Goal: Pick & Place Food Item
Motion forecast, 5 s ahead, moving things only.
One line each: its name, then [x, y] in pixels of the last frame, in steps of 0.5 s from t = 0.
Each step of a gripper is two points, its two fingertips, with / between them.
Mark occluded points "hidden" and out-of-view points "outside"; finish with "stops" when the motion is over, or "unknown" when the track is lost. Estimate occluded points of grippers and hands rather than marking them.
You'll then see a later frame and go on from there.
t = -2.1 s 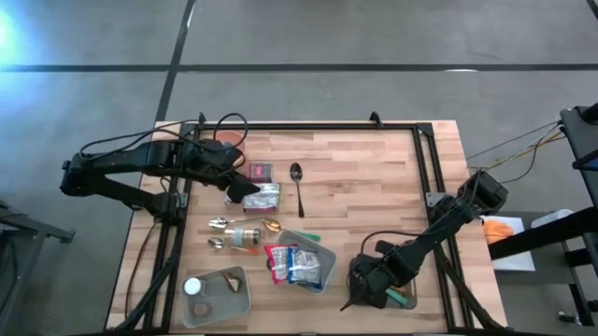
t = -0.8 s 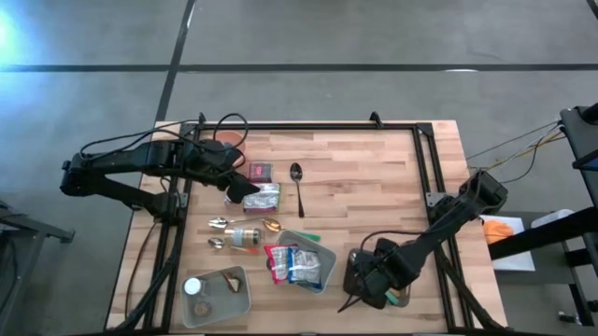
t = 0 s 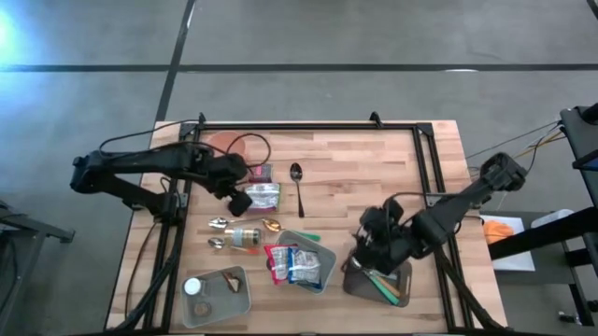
green and purple snack pouch: [262, 197] hidden hidden hidden [262, 197] [262, 197] [262, 197] [262, 197] hidden [275, 196] [288, 201]
robot's left gripper: [236, 192]/[248, 205] [259, 191]/[264, 204] [275, 200]/[273, 214] [281, 208]/[277, 221] [280, 204]/[276, 217] [279, 202]/[275, 213] [276, 204]/[274, 211] [276, 208]/[276, 208] [284, 204]/[284, 204] [283, 193]/[283, 193] [294, 192]/[294, 192]
robot's right gripper: [353, 234]/[362, 220] [355, 212]/[365, 199] [358, 213]/[368, 200] [362, 219]/[372, 206] stops

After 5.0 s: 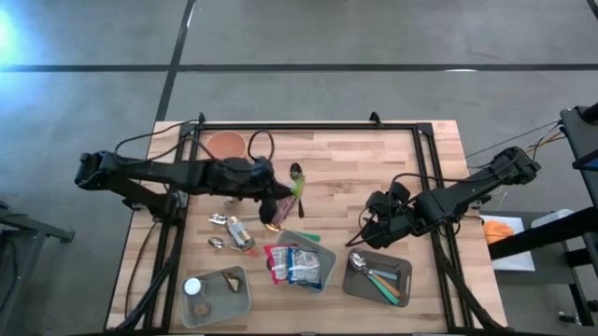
green and purple snack pouch: [288, 201] [294, 222] [301, 237] [307, 251] [313, 266] stops
robot's left gripper: [294, 192]/[294, 192] [299, 213]/[299, 213] [310, 236]/[310, 236] [319, 257]/[319, 257] [320, 263]/[320, 263] [315, 261]/[315, 261] [314, 260]/[314, 260] [314, 259]/[314, 259] [315, 257]/[315, 257] [314, 257]/[314, 257] [313, 259]/[311, 264]
robot's right gripper: [364, 218]/[372, 205] [361, 217]/[370, 205] [355, 234]/[363, 221] [353, 235]/[362, 224] [351, 245]/[359, 233] [335, 246]/[341, 237] [330, 250]/[335, 239] [330, 247]/[334, 238] [332, 242]/[332, 241] [331, 246]/[331, 246] [330, 247]/[330, 247]

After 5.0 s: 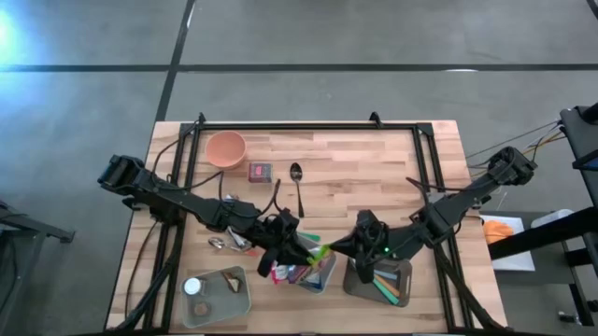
green and purple snack pouch: [309, 266] [320, 268] [330, 270] [337, 270] [338, 269] [338, 269] [338, 269] [338, 269] [337, 269] [329, 268] [321, 270]
robot's left gripper: [313, 259]/[311, 264] [314, 257]/[309, 267] [311, 255]/[305, 266] [307, 249]/[302, 260] [295, 241]/[290, 252] [292, 243]/[289, 253] [292, 243]/[289, 253] [292, 243]/[289, 253] [292, 243]/[289, 253] [292, 243]/[289, 253] [282, 235]/[273, 247]
robot's right gripper: [330, 247]/[330, 247] [328, 250]/[328, 250] [323, 256]/[323, 256] [323, 258]/[323, 258] [325, 256]/[325, 256] [331, 265]/[329, 249] [329, 266]/[328, 249] [327, 267]/[326, 254] [327, 260]/[327, 260] [323, 257]/[323, 257] [311, 261]/[311, 261]

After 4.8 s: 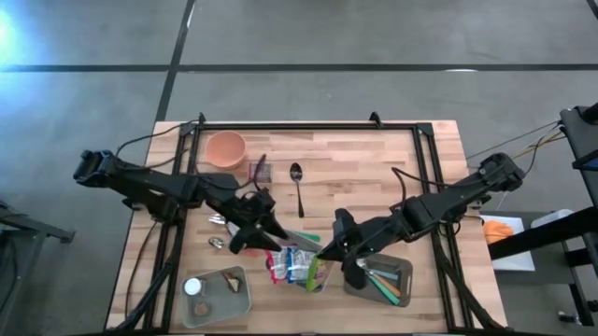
robot's left gripper: [287, 239]/[281, 251] [280, 233]/[271, 246] [280, 233]/[271, 246] [281, 231]/[273, 244] [281, 231]/[273, 244] [280, 231]/[273, 244] [280, 232]/[273, 245] [278, 232]/[274, 242] [268, 205]/[275, 209] [250, 191]/[261, 194] [240, 182]/[248, 186]
robot's right gripper: [318, 257]/[318, 257] [310, 265]/[310, 265] [317, 268]/[317, 268] [314, 264]/[314, 264] [315, 265]/[315, 265] [320, 265]/[320, 265] [320, 270]/[321, 259] [323, 258]/[323, 245] [337, 211]/[342, 201] [337, 190]/[345, 183] [322, 183]/[327, 178]

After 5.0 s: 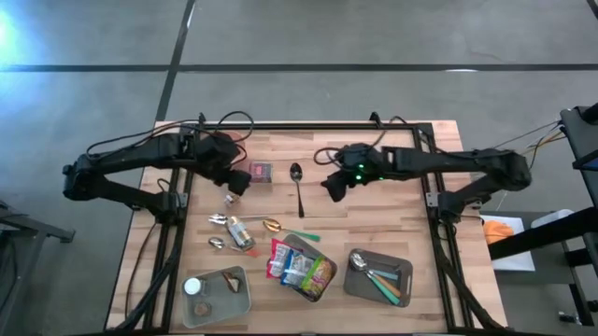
black spoon: [298, 188] [298, 188] [298, 188] [298, 188] [298, 188] [301, 188] [301, 189] [309, 197] [317, 204] [339, 217] [367, 248]
robot's left gripper: [240, 182]/[248, 186] [236, 184]/[242, 188] [228, 181]/[232, 187] [222, 182]/[226, 188] [221, 183]/[224, 190] [221, 183]/[224, 190] [221, 183]/[224, 190] [221, 183]/[224, 190] [222, 182]/[225, 189] [232, 177]/[236, 183] [244, 178]/[247, 184]
robot's right gripper: [322, 183]/[327, 178] [303, 183]/[309, 179] [294, 190]/[301, 187] [292, 192]/[300, 189] [298, 193]/[304, 191] [303, 193]/[304, 193] [304, 193]/[304, 193] [304, 193]/[304, 193] [312, 201]/[312, 201] [342, 222]/[342, 222] [370, 254]/[370, 254]

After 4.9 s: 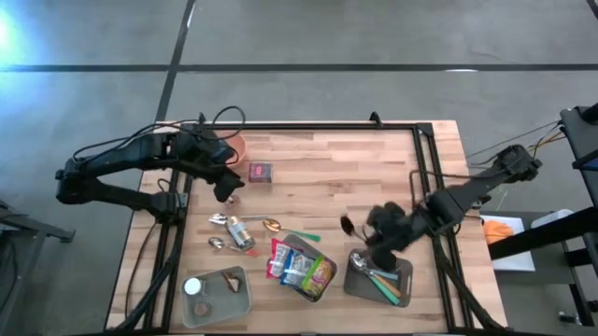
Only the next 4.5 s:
black spoon: [365, 242] [374, 274] [374, 274] [376, 275] [378, 275] [379, 273] [381, 272] [382, 271] stops
dark gray plastic tray: [377, 277] [377, 277] [377, 277] [378, 277] [379, 277] [380, 275] [382, 274] [383, 271] [385, 269] [386, 267]
robot's left gripper: [240, 179]/[243, 185] [253, 172]/[257, 179] stops
robot's right gripper: [367, 244]/[367, 244] [377, 271]/[377, 271] [373, 274]/[373, 274] [377, 273]/[377, 273] [380, 272]/[380, 272] [380, 272]/[380, 272] [381, 271]/[381, 271] [381, 271]/[381, 271] [384, 270]/[384, 270] [382, 271]/[385, 269]

